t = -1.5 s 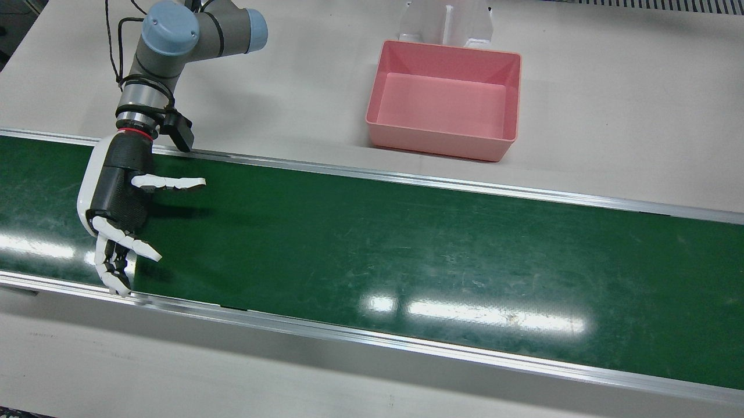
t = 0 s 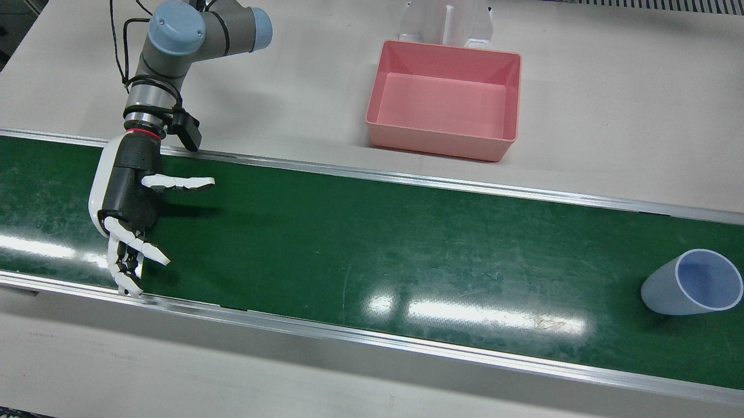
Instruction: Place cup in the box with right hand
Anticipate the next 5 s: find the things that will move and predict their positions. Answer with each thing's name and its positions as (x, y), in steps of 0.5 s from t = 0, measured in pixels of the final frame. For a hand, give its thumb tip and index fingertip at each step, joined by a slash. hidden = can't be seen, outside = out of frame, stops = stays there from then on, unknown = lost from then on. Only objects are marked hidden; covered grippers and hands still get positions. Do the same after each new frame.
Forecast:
light blue plastic cup: (693, 282) (607, 270) (522, 258) (426, 245) (329, 232) (239, 220) (215, 213) (192, 206) (255, 147) (346, 70) (401, 43)
white and black robot hand: (214, 181)/(169, 262) (213, 183)/(169, 262) (213, 184)/(170, 261) (218, 183)/(177, 259) (224, 181)/(186, 257) (228, 180)/(194, 254) (223, 175)/(189, 247) (217, 171)/(184, 241) (278, 111)/(255, 180) (361, 34)/(351, 101) (410, 5)/(411, 62)

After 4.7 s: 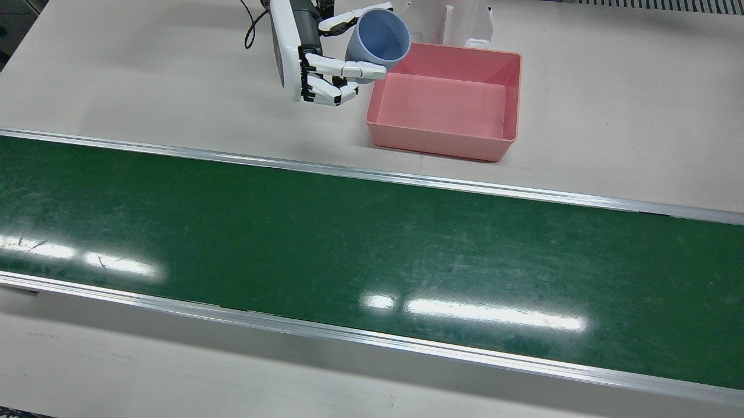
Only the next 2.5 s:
light blue plastic cup: (378, 43) (413, 43) (449, 43) (432, 74) (409, 108) (402, 114)
white and black robot hand: (391, 7)/(385, 73) (421, 4)/(425, 57) (451, 1)/(465, 40) (417, 9)/(414, 54) (375, 17)/(352, 72) (281, 35)/(252, 94)

